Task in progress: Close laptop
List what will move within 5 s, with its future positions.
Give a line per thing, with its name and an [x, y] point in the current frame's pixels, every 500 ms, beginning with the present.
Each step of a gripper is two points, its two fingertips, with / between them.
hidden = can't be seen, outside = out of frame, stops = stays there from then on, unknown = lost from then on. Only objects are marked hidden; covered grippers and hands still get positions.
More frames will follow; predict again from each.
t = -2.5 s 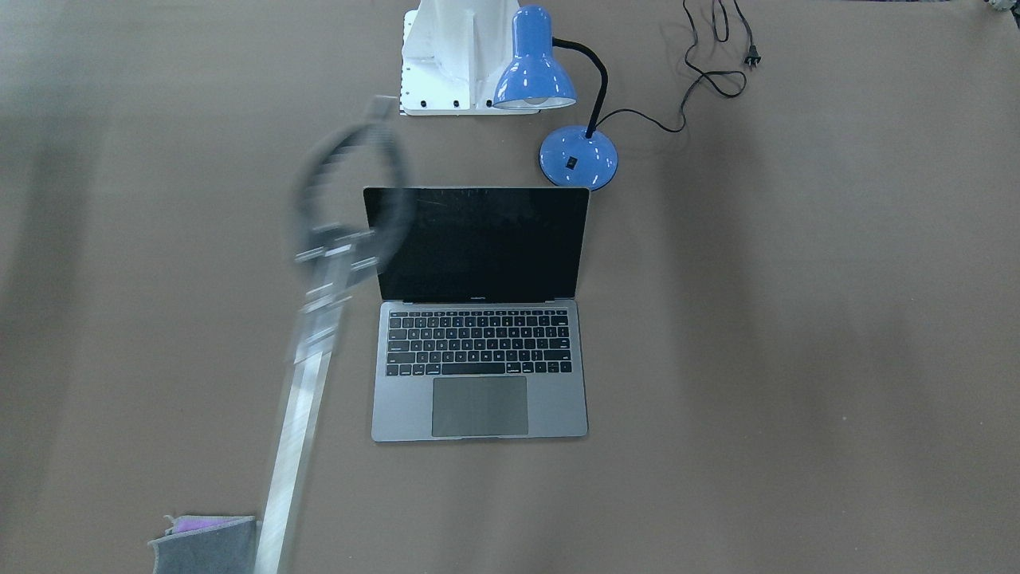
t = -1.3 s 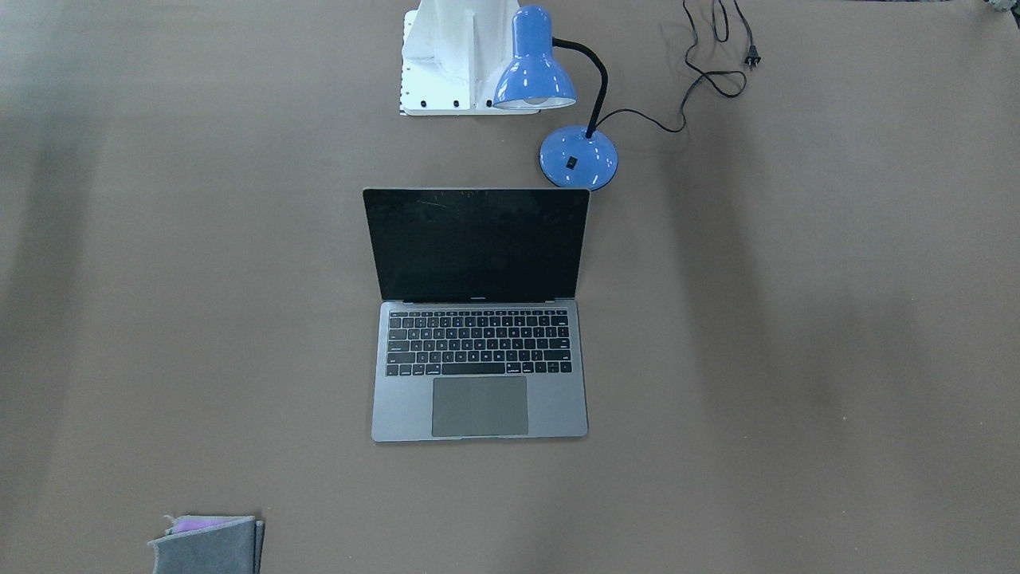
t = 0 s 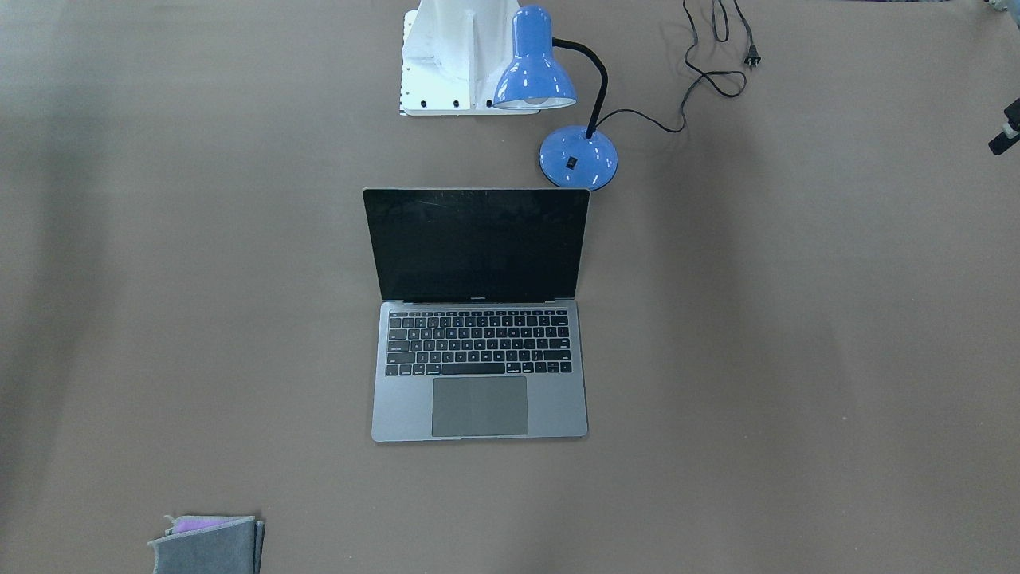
grey laptop: [478, 312] [478, 312] [478, 312] [478, 312] [478, 312] [478, 313] [478, 315] [478, 320] [478, 335] [478, 347] [478, 356]
robot's left gripper: outside/[994, 153] [909, 157]/[866, 146] [706, 152]/[705, 152] [629, 146]/[629, 146] [584, 158]/[584, 158] [570, 174]/[570, 174] [562, 180]/[562, 180] [565, 202]/[565, 202] [570, 230]/[570, 230] [563, 267]/[563, 267] [561, 300]/[561, 300]
robot's right gripper: outside [65, 143]/[26, 156] [213, 125]/[213, 125] [316, 111]/[316, 111] [367, 122]/[367, 122] [389, 154]/[389, 154] [394, 180]/[394, 180] [395, 185]/[395, 185] [397, 208]/[397, 208] [390, 260]/[390, 260] [395, 301]/[395, 301]

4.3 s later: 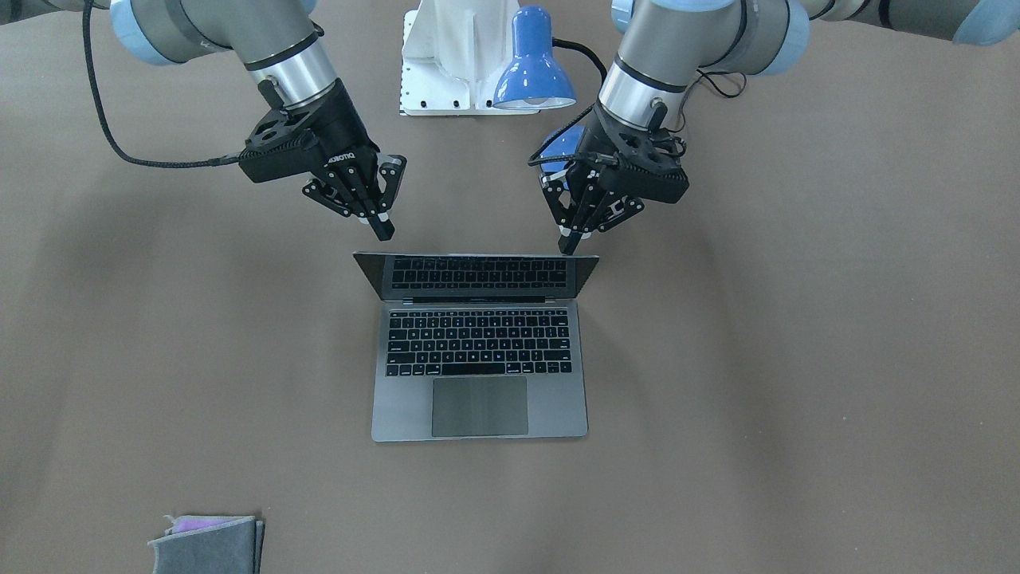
grey laptop: [478, 344] [478, 353] [478, 362] [478, 368] stops
robot's left gripper: [565, 253]/[565, 253] [561, 286]/[561, 286] [566, 330]/[566, 330] [563, 368]/[563, 368] [564, 389]/[564, 389] [568, 406]/[568, 406] [567, 415]/[567, 415] [569, 406]/[569, 406] [698, 356]/[697, 356] [927, 278]/[905, 274] outside
robot's right gripper: [390, 239]/[390, 239] [393, 289]/[393, 289] [398, 333]/[398, 333] [400, 368]/[400, 368] [399, 395]/[399, 395] [402, 405]/[402, 405] [410, 405]/[410, 405] [378, 397]/[378, 397] [180, 338]/[180, 338] outside outside

